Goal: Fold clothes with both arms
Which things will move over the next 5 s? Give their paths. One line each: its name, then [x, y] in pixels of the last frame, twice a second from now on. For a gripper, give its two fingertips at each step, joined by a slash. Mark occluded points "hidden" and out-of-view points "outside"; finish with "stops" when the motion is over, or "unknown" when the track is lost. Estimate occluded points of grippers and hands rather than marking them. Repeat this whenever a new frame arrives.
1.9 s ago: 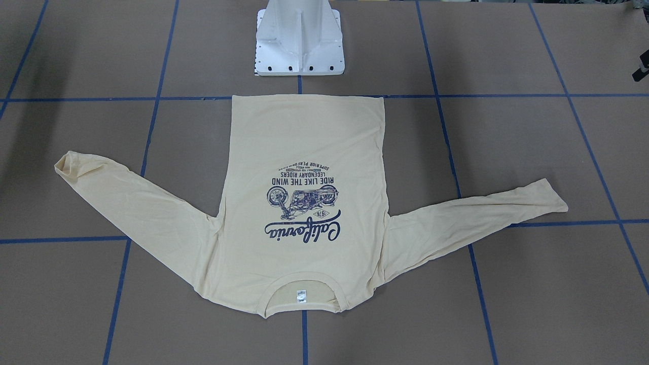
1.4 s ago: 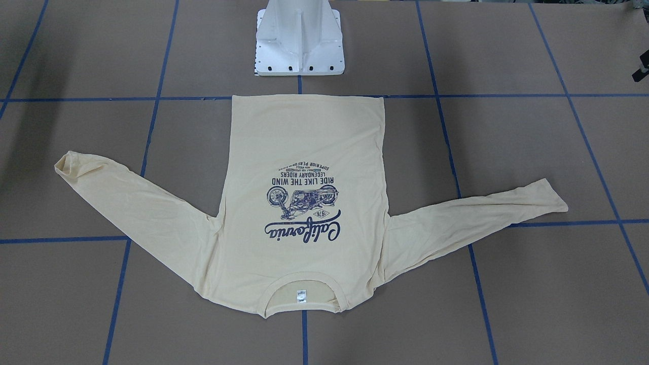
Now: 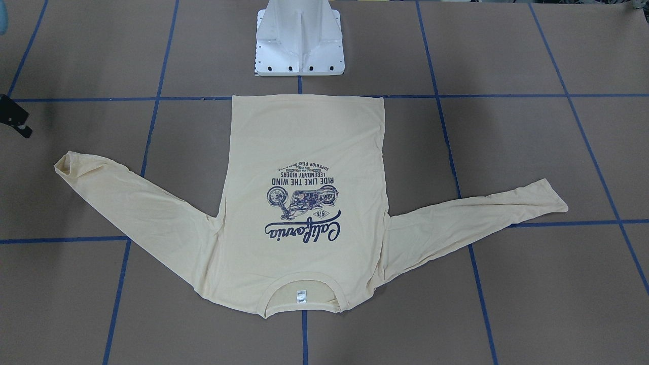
cream long-sleeved printed shirt: [301, 211] [301, 211] [301, 211] [301, 211] [301, 211] [301, 211] [302, 211] [302, 211] [307, 212] [316, 213] [320, 212]
robot's right gripper: [30, 136]/outside [71, 158]/[37, 157] [76, 169]/[50, 167] [77, 168]/[52, 166] [74, 168]/[49, 165] [73, 168]/[57, 166] [68, 165]/[68, 165] [90, 154]/[90, 154] [165, 164]/[165, 164] [275, 188]/[275, 188] [376, 214]/[376, 214]

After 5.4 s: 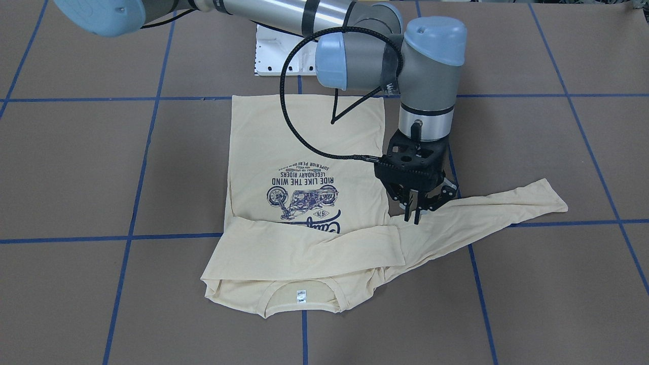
robot's left gripper: outside outside outside/[632, 120] [621, 157]/[581, 137] [596, 181]/[558, 166] [573, 188]/[538, 174] [563, 187]/[537, 176] [557, 185]/[535, 176] [553, 185]/[536, 178] [550, 185]/[538, 180] [543, 182]/[543, 182]
robot's right gripper: [415, 223]/[407, 221] [434, 226]/[394, 211] [330, 213]/[286, 198] [185, 172]/[141, 168] [79, 150]/[32, 151] [26, 138]/outside stops

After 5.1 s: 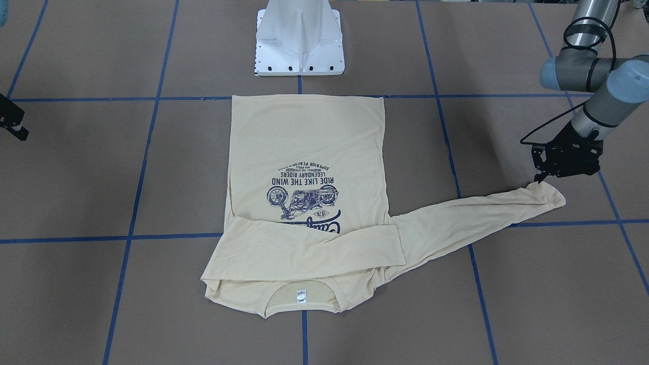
cream long-sleeved printed shirt: [322, 212] [321, 212] [319, 212] [313, 210] [308, 208] stops
robot's left gripper: [541, 182]/[541, 182] [511, 182]/[511, 182] [421, 171]/[421, 171] [280, 172]/[279, 172] [214, 179]/[214, 179] [207, 172]/[178, 170] [273, 151]/[233, 142] [373, 109]/[336, 96] [394, 94]/[360, 83] [394, 98]/[365, 93] [388, 104]/[370, 102]
robot's right gripper: [24, 138]/outside [24, 138]/outside [25, 138]/outside [25, 138]/outside [27, 138]/outside [31, 139]/outside [91, 131]/[51, 131] [185, 98]/[151, 96] [221, 83]/[189, 81] stops

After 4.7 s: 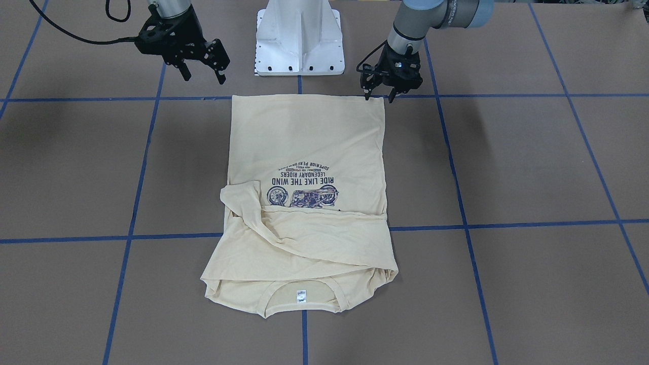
robot's left gripper: [392, 102]/[368, 99] [385, 105]/[367, 104] [385, 107]/[369, 106] [388, 106]/[373, 104] [390, 105]/[375, 104] [388, 104]/[374, 103] [387, 104]/[375, 103] [386, 104]/[376, 103] [380, 103]/[380, 103] [377, 101]/[377, 101] [375, 97]/[375, 97]
robot's right gripper: [222, 83]/[190, 80] [222, 83]/[190, 80] [222, 83]/[190, 80] [222, 83]/[190, 80] [222, 83]/[190, 80] [222, 83]/[190, 80] [222, 83]/[190, 80] [223, 83]/[191, 80] [223, 85]/[191, 82] [225, 94]/[199, 89] [229, 96]/[222, 94]

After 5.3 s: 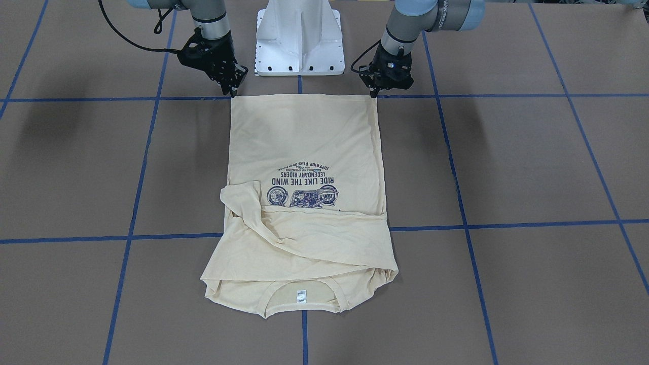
cream long-sleeved printed shirt: [303, 207] [303, 207] [303, 207] [303, 207] [301, 188] [298, 150] [296, 122] [298, 137] [300, 151] [302, 165] [302, 165]
robot's left gripper: [375, 97]/[375, 97] [375, 97]/[375, 97] [375, 97]/[375, 97] [374, 95]/[374, 95] [368, 82]/[368, 82] [362, 15]/[362, 15] [367, 17]/[367, 17] [379, 89]/[379, 89] [392, 136]/[391, 136] [391, 177]/[390, 177] [404, 169]/[375, 162]
robot's right gripper: [234, 96]/[227, 94] [236, 99]/[228, 97] [237, 100]/[229, 97] [238, 100]/[236, 99] [237, 92]/[237, 92] [216, 22]/[216, 22] [215, 34]/[215, 34] [217, 105]/[217, 105] [225, 165]/[224, 165] [229, 200]/[227, 199] [224, 211]/[197, 203]

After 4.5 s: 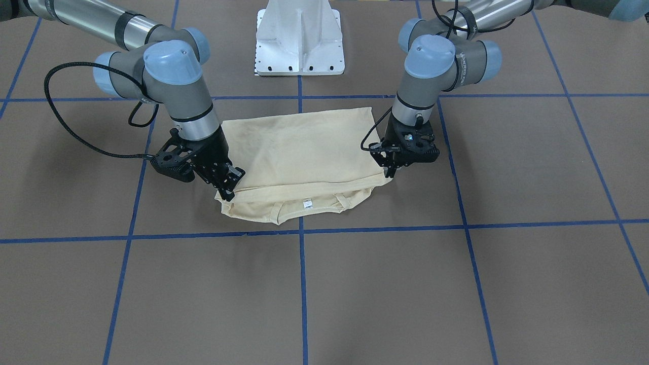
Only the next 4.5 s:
cream long-sleeved printed shirt: [302, 165] [302, 165] [302, 165] [302, 165] [302, 165] [302, 165] [305, 164] [317, 165] [338, 184] [351, 203]
robot's left gripper: [391, 176]/[390, 176] [403, 170]/[375, 164] [401, 143]/[369, 132] [385, 120]/[356, 110] [377, 114]/[354, 106] [372, 112]/[356, 107] [369, 109]/[369, 109] [397, 120]/[396, 120] [430, 203]/[429, 203] [419, 277]/[418, 277]
robot's right gripper: [229, 199]/[228, 198] [224, 211]/[199, 203] [219, 211]/[187, 201] stops

